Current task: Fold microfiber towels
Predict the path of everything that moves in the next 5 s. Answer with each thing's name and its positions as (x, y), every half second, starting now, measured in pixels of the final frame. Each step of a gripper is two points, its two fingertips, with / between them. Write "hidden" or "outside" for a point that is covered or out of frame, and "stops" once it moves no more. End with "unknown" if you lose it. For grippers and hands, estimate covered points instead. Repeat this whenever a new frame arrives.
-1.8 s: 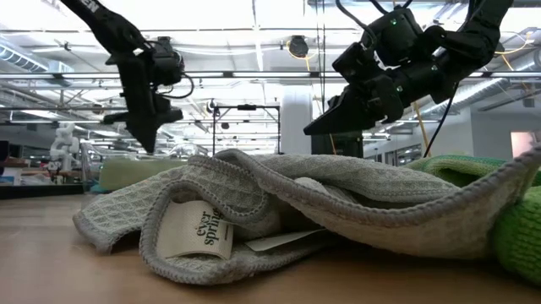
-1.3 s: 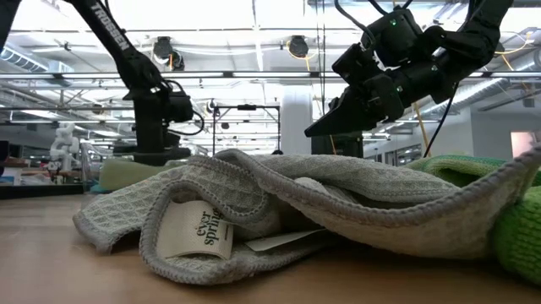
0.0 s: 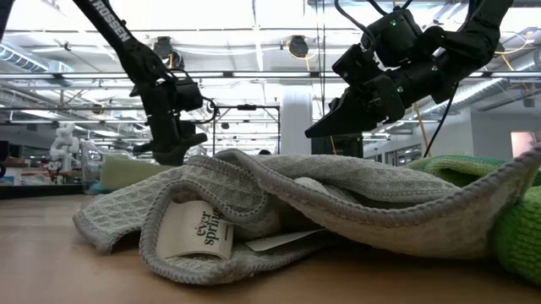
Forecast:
robot's left gripper: (177, 182)/(178, 182) (139, 152)/(140, 152) (119, 171)/(120, 171) (129, 163)/(130, 163) (131, 177)/(132, 177) (150, 135)/(150, 135) (205, 94)/(205, 94) (239, 81)/(239, 80) (260, 70)/(260, 69) (249, 68)/(250, 68) (264, 84)/(264, 83)
robot's right gripper: (309, 134)/(308, 134) (311, 136)/(309, 136) (312, 133)/(312, 133) (312, 133)/(312, 133) (312, 134)/(312, 134) (316, 141)/(316, 141) (341, 148)/(341, 148) (375, 166)/(376, 166) (366, 181)/(366, 180) (360, 165)/(360, 165) (371, 183)/(372, 184)

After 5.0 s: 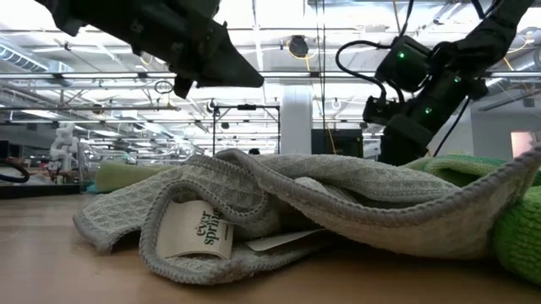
light green towel with teal trim: (440, 176) (414, 173) (389, 162) (381, 157) (373, 154) (361, 146) (361, 147) (359, 147) (352, 151) (345, 158) (337, 166)
robot's left gripper: (264, 84)/(264, 83) (267, 96)/(269, 95) (272, 116)/(279, 109) (283, 131)/(292, 133) (286, 99)/(287, 99) (268, 76)/(268, 76) (268, 78)/(269, 78) (268, 79)/(268, 79) (252, 61)/(253, 61) (218, 104)/(218, 104) (214, 117)/(214, 117)
robot's right gripper: (371, 183)/(372, 184) (342, 152)/(342, 152) (322, 119)/(322, 119) (319, 115)/(319, 115) (338, 118)/(337, 119) (422, 148)/(413, 153) (423, 183)/(417, 185) (431, 198)/(430, 199) (378, 128)/(378, 128) (435, 143)/(426, 147) (453, 153)/(434, 161)

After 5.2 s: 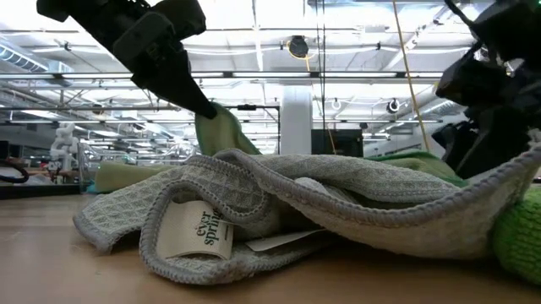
light green towel with teal trim: (334, 169) (330, 157) (325, 128) (311, 91) (301, 100) (302, 133) (296, 152) (298, 164) (301, 169) (309, 176) hidden
robot's left gripper: (215, 117)/(215, 117) (217, 113)/(217, 113) (247, 35)/(248, 35) outside outside (237, 71)/(237, 71) (224, 94)/(224, 94) (215, 123)/(215, 123) (212, 142)/(212, 142) (216, 150)/(216, 150) (214, 165)/(215, 165)
robot's right gripper: (457, 173)/(441, 176) (437, 155)/(436, 155) (404, 81)/(404, 81) outside (398, 0)/(398, 0) (363, 62)/(363, 62) (371, 105)/(371, 105) (392, 134)/(392, 134) (400, 145)/(400, 145) (415, 156)/(415, 156) (415, 167)/(415, 167)

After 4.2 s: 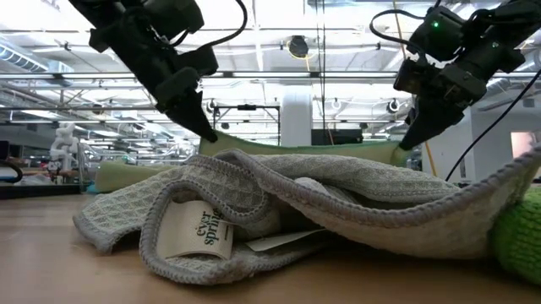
light green towel with teal trim: (303, 171) (313, 179) hidden hidden hidden hidden hidden hidden hidden hidden (326, 180)
robot's left gripper: (216, 141)/(216, 141) (217, 155)/(217, 155) (213, 167)/(213, 167) (210, 168)/(211, 168) (195, 173)/(194, 177) (172, 180)/(169, 185) (174, 176)/(171, 182) (221, 143)/(223, 145) (291, 124)/(300, 129) (310, 129)/(324, 133) (333, 107)/(352, 105)
robot's right gripper: (402, 147)/(402, 147) (419, 166)/(419, 166) (423, 174)/(422, 174) (432, 172)/(427, 178) (447, 186)/(432, 185) (457, 192)/(438, 184) (446, 208)/(425, 193) (433, 204)/(432, 203) (412, 182)/(411, 182) (394, 168)/(394, 168) (379, 145)/(379, 145)

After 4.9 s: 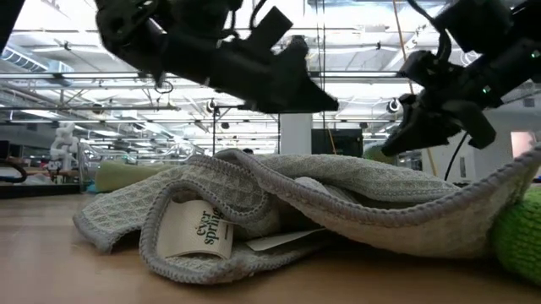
light green towel with teal trim: (325, 182) (328, 176) (330, 171) (330, 171) (330, 170) (331, 168) (323, 159) (296, 127) (290, 103) (293, 100) (297, 125)
robot's left gripper: (322, 108)/(339, 106) (354, 126)/(373, 128) (360, 132)/(361, 133) (355, 140)/(356, 140) (359, 134)/(359, 135) (365, 125)/(366, 125) (354, 117)/(355, 117) (316, 65)/(317, 65) outside (278, 20)/(278, 20) (280, 69)/(280, 69)
robot's right gripper: (383, 152)/(383, 152) (359, 117)/(359, 117) (367, 122)/(365, 121) (417, 179)/(401, 162) (412, 182)/(401, 162) (407, 184)/(397, 167) (397, 172)/(397, 171) (377, 118)/(377, 118) (338, 4)/(338, 4) (355, 18)/(355, 18) (379, 59)/(379, 59)

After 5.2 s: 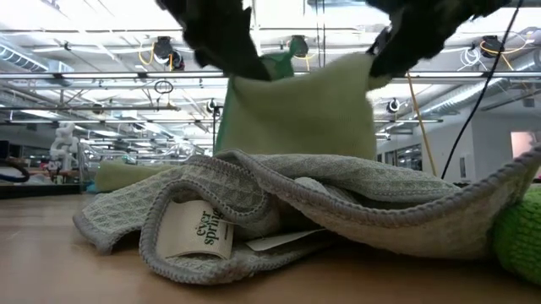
light green towel with teal trim: (298, 135) (293, 133) (272, 123) (260, 145) (254, 161) (254, 171) (254, 182) (254, 182) hidden hidden (262, 162)
robot's left gripper: (268, 89)/(269, 89) (278, 68)/(280, 67) (264, 43)/(264, 42) (231, 96)/(232, 96) (214, 142)/(216, 142) (204, 157)/(212, 155) (209, 121)/(224, 115) (232, 105)/(247, 99) (222, 159)/(228, 169) (212, 178)/(215, 185) (210, 127)/(211, 128)
robot's right gripper: (368, 76)/(368, 76) (352, 106)/(352, 106) (344, 111)/(343, 111) (315, 122)/(315, 122) (303, 122)/(302, 122) (300, 133)/(297, 132) (356, 159)/(338, 159) (375, 173)/(349, 161) (357, 206)/(338, 190) (340, 202)/(338, 200) (320, 151)/(319, 151)

